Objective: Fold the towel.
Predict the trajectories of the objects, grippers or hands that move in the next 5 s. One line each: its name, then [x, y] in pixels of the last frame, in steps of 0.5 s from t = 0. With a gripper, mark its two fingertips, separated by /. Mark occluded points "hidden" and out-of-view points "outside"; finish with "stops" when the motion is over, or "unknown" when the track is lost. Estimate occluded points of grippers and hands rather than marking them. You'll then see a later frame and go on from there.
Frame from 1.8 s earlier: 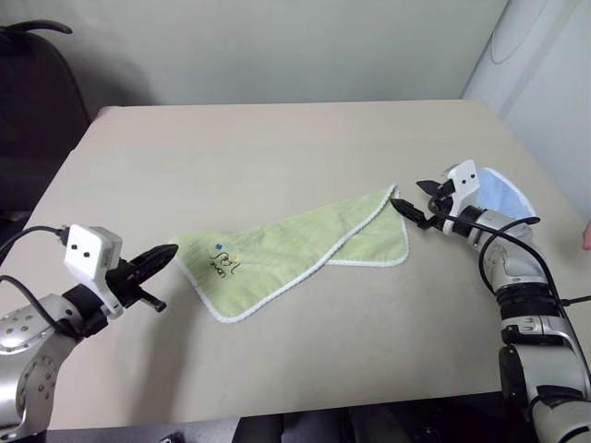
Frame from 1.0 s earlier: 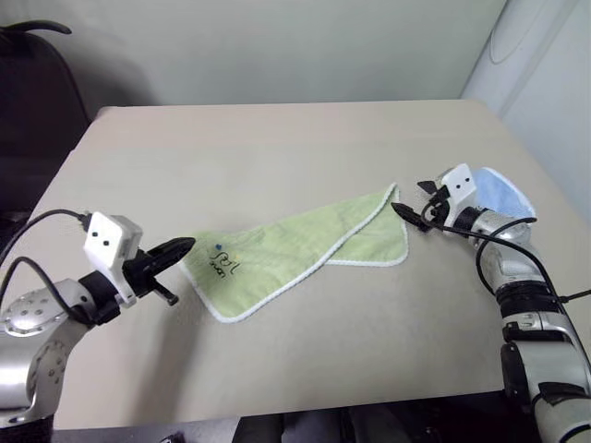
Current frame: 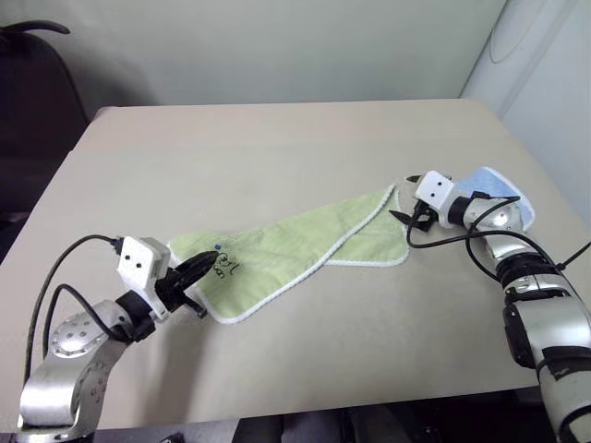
left gripper: [217, 252]/[219, 254] [222, 234]/[223, 235] [224, 253]/[226, 256] [228, 267]/[230, 269] [223, 272]/[225, 275] [211, 279]/[214, 290] [211, 292]/[214, 314] [223, 307]/[224, 318] [232, 313]/[231, 321] [235, 302]/[233, 326] [235, 307]/[234, 316]
right gripper: [389, 210]/[406, 179] [399, 191]/[419, 159] [399, 209]/[415, 174] [384, 209]/[386, 173] [378, 198]/[377, 179] [374, 190]/[374, 184] [370, 191]/[370, 185] [373, 189]/[373, 184] [374, 189]/[374, 184] [376, 194]/[376, 189] [375, 195]/[375, 190]

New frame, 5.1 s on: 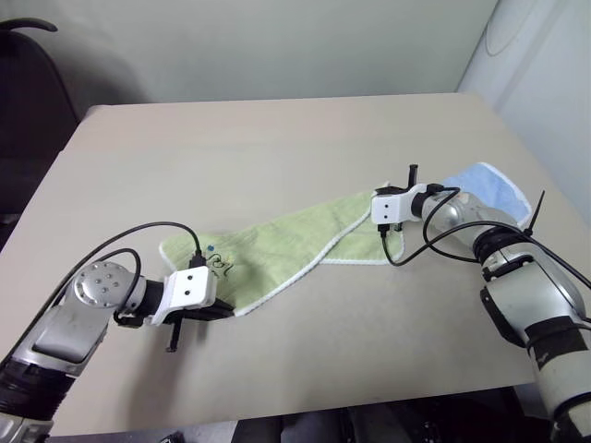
green towel: [288, 249] [297, 209] [309, 126] [311, 175] [300, 236] [293, 235] [295, 233] [297, 231] [296, 231] [293, 231] [289, 232]
left gripper: [235, 309]/[234, 314] [212, 173]/[215, 177] [189, 94]/[191, 98] [182, 174]/[184, 177] [175, 247]/[177, 249] [165, 222]/[172, 225] [151, 213]/[171, 219] [138, 205]/[169, 213] [170, 202]/[203, 221] [217, 215]/[245, 237] [247, 223]/[271, 247]
right gripper: [375, 195]/[375, 190] [408, 162]/[409, 158] [445, 92]/[446, 87] [441, 173]/[443, 168] [420, 230]/[422, 224] [404, 207]/[408, 199] [404, 202]/[414, 186] [404, 197]/[420, 173] [406, 205]/[420, 188] [406, 232]/[405, 212] [397, 243]/[386, 221]

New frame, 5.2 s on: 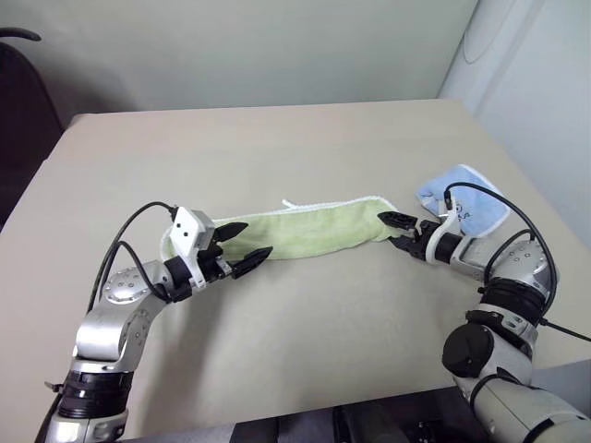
green towel: [285, 232] [306, 232] [316, 231] [305, 232] [291, 235] [294, 235] [293, 236] [294, 236] [297, 235] [310, 230] [332, 223]
left gripper: [248, 224]/[273, 247] [248, 227]/[273, 250] [250, 229]/[274, 253] [252, 230]/[277, 253] [253, 231]/[279, 253] [245, 227]/[266, 246] [221, 226]/[223, 232] [225, 242]/[227, 250] [230, 233]/[233, 240] [268, 220]/[271, 225] [335, 190]/[337, 194]
right gripper: [388, 238]/[377, 215] [406, 233]/[401, 224] [410, 218]/[407, 214] [369, 223]/[369, 219] [322, 243]/[325, 232] [313, 243]/[320, 214] [314, 223]/[316, 220] [315, 205]/[318, 201] [321, 165]/[325, 160] [341, 158]/[346, 153] [371, 148]/[377, 144]

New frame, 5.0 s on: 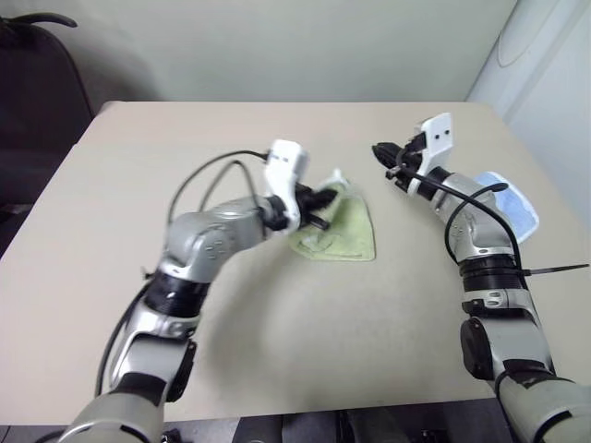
green towel: [332, 223] [332, 227] [331, 227] [337, 228] [337, 228] [340, 228] [342, 227] [291, 214] [96, 190] [104, 236] [101, 236]
left gripper: [335, 190]/[337, 194] [356, 212]/[377, 221] [292, 173]/[318, 178] [318, 217]/[329, 225] [309, 202]/[318, 208] [305, 213]/[305, 217] [332, 217]/[328, 223] [271, 207]/[271, 210] [78, 186]/[82, 191] [98, 243]/[102, 249] [49, 261]/[55, 271]
right gripper: [371, 148]/[377, 144] [391, 150]/[396, 148] [367, 169]/[369, 166] [340, 218]/[342, 215] [357, 209]/[364, 203] [369, 184]/[395, 165] [365, 180]/[392, 162] [363, 179]/[390, 161] [361, 177]/[387, 160] [355, 181]/[381, 164] [356, 186]/[381, 169]

